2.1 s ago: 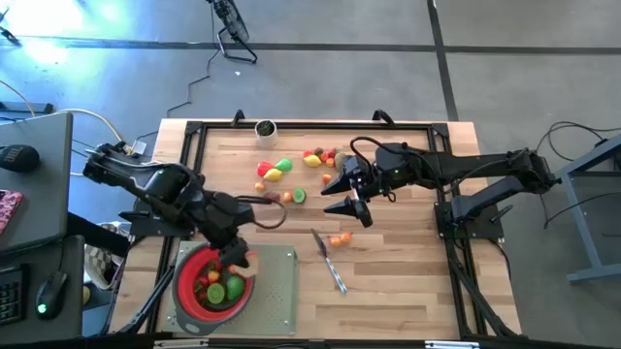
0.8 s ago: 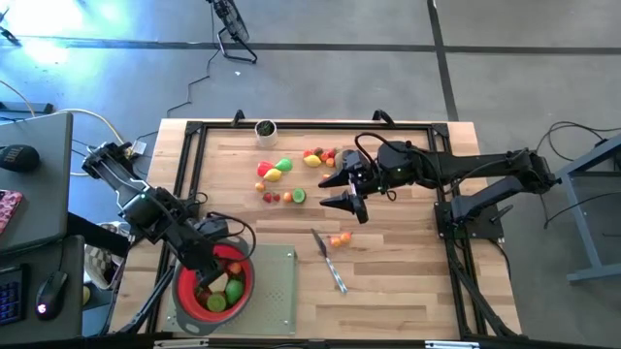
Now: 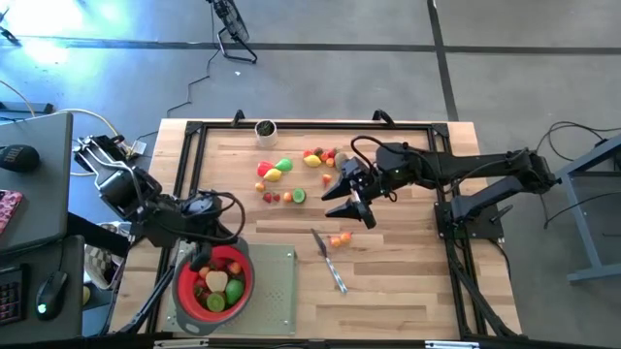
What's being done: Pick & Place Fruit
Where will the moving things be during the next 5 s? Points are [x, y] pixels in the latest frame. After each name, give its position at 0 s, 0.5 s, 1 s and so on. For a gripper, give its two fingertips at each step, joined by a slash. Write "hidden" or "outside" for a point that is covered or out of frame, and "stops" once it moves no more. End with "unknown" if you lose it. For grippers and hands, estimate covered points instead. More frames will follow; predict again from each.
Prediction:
robot's left gripper: [237, 240]/[237, 241] [245, 221]/[245, 221] [234, 222]/[234, 222] [217, 207]/[217, 207] [218, 209]/[218, 209] stops
robot's right gripper: [326, 214]/[323, 200] [326, 214]/[323, 199] [324, 210]/[322, 196] [324, 213]/[321, 198] [320, 211]/[324, 199] [321, 215]/[325, 205] [319, 234]/[321, 223] [314, 268]/[322, 258] [324, 292]/[335, 284] [335, 290]/[348, 283] [336, 288]/[349, 282]

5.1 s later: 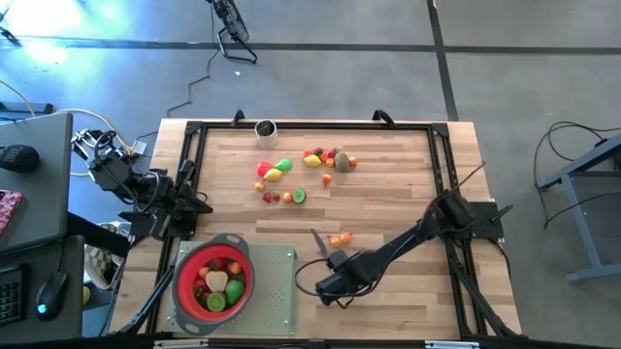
silver knife: [328, 260] [328, 260] [329, 260] [321, 246] [310, 228] [300, 210] [294, 221] [289, 231] [284, 243] [281, 255] [276, 238]
robot's right gripper: [336, 289]/[349, 282] [342, 288]/[348, 285] [345, 287]/[347, 286] [344, 284]/[346, 283] [332, 259]/[334, 258] [313, 247]/[315, 247] [301, 242]/[302, 241] [298, 257]/[299, 257] [291, 281]/[292, 281] [291, 295]/[293, 295] [287, 271]/[288, 269]

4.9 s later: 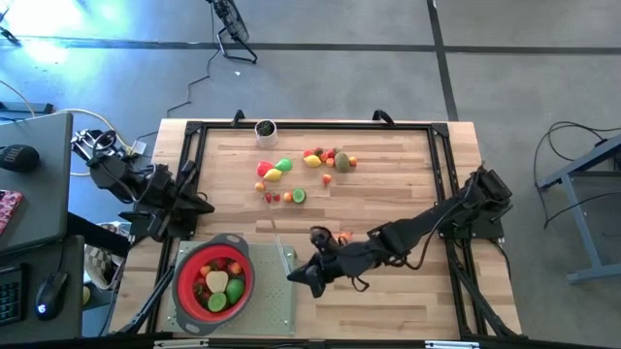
silver knife: [279, 243] [265, 222] [263, 223] [262, 225] [259, 228] [257, 231] [255, 234] [252, 237] [251, 243] [253, 244] [263, 243]
robot's left gripper: [216, 211]/[216, 211] [223, 219]/[223, 219] [226, 218]/[224, 223] [240, 224]/[230, 244] [257, 223]/[247, 244] [257, 228]/[244, 248] [260, 228]/[247, 248] [257, 235]/[253, 242] [253, 242]/[253, 242] [254, 242]/[254, 242] [267, 238]/[267, 238]
robot's right gripper: [289, 275]/[290, 274] [278, 268]/[278, 266] [277, 270]/[276, 267] [277, 273]/[277, 270] [282, 284]/[281, 281] [279, 273]/[278, 270] [279, 270]/[278, 268] [279, 271]/[278, 268] [279, 270]/[279, 270] [279, 268]/[279, 268] [302, 233]/[302, 232]

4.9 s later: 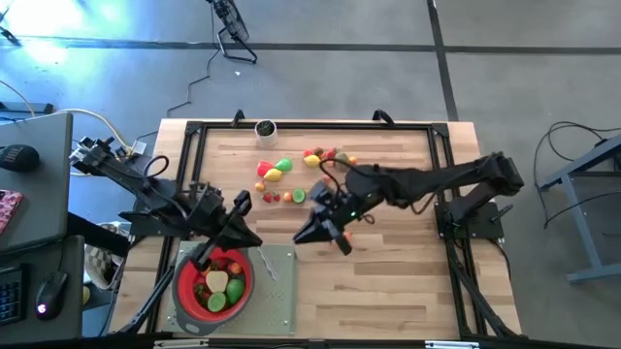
silver knife: [258, 247] [281, 227] [286, 222] [285, 227] [284, 231] stops
robot's left gripper: [262, 243]/[262, 243] [284, 217]/[284, 217] [295, 210]/[295, 210] [289, 219]/[289, 219] [292, 225]/[292, 225] [292, 226]/[292, 226] [292, 225]/[292, 225] [295, 227]/[295, 227] stops
robot's right gripper: [296, 242]/[296, 241] [330, 209]/[330, 209] [348, 184]/[348, 184] [347, 177]/[347, 177] [337, 198]/[336, 196] [313, 209]/[307, 203] [301, 213]/[296, 209] [307, 216]/[302, 212] [298, 216]/[293, 211] stops

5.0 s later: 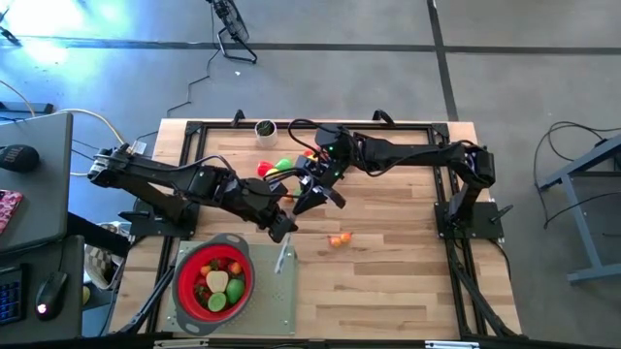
silver knife: [288, 234] [292, 232] [277, 231] [274, 258] [273, 273] [273, 269] [271, 270] [273, 269] stops
robot's left gripper: [296, 227]/[297, 228] [283, 221]/[285, 224] [256, 190]/[256, 196] [245, 184]/[244, 191] stops
robot's right gripper: [296, 213]/[296, 213] [298, 210]/[298, 210] [285, 215]/[285, 215] [281, 241]/[281, 241] [282, 249]/[283, 249] [284, 245]/[284, 244] [284, 247]/[284, 245] [287, 250]/[287, 246] [284, 246]/[285, 241] [280, 244]/[280, 237] [294, 240]/[294, 239]

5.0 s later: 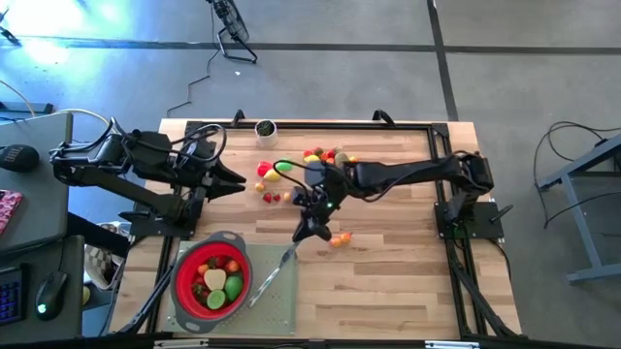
robot's right gripper: [294, 240]/[294, 239] [313, 243]/[313, 243] [306, 240]/[306, 240] [293, 236]/[293, 236] [292, 225]/[292, 225] [287, 226]/[287, 226] [287, 236]/[287, 236] [284, 236]/[284, 236] [284, 237]/[284, 236] [307, 212]/[307, 212] [349, 216]/[349, 216]

